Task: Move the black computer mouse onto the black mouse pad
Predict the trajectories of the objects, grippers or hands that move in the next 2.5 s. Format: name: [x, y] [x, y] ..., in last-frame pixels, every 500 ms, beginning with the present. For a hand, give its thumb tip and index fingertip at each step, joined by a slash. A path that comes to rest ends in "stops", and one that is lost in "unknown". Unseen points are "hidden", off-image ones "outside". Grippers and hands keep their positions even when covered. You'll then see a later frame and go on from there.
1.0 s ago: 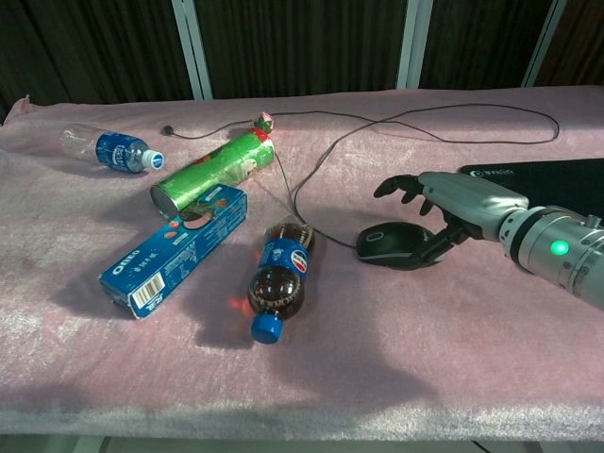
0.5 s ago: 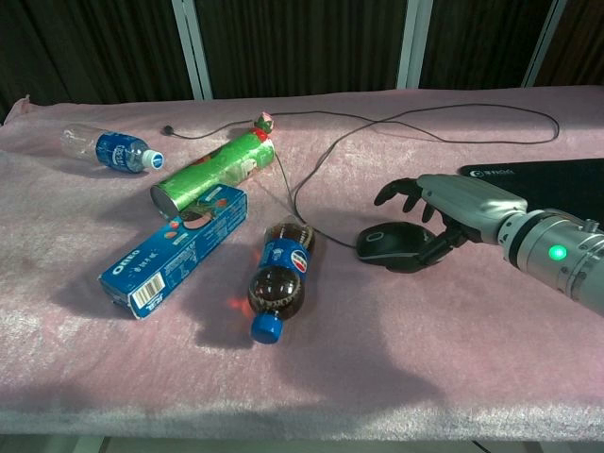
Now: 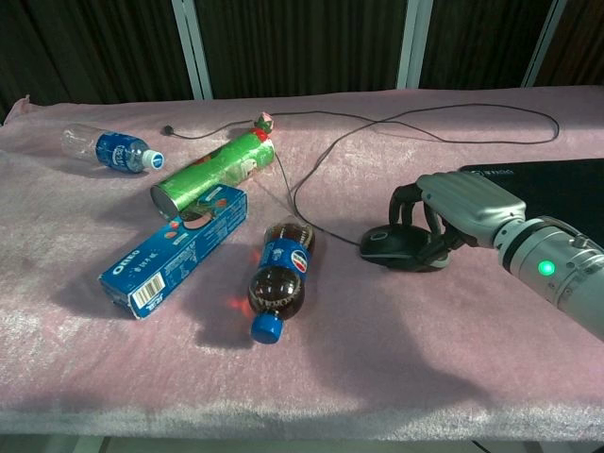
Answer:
black computer mouse: [404, 248] [487, 208] [568, 187] [599, 194] stops
five-fingered robot hand: [404, 265]/[394, 227] [488, 225]/[480, 187] outside outside outside outside

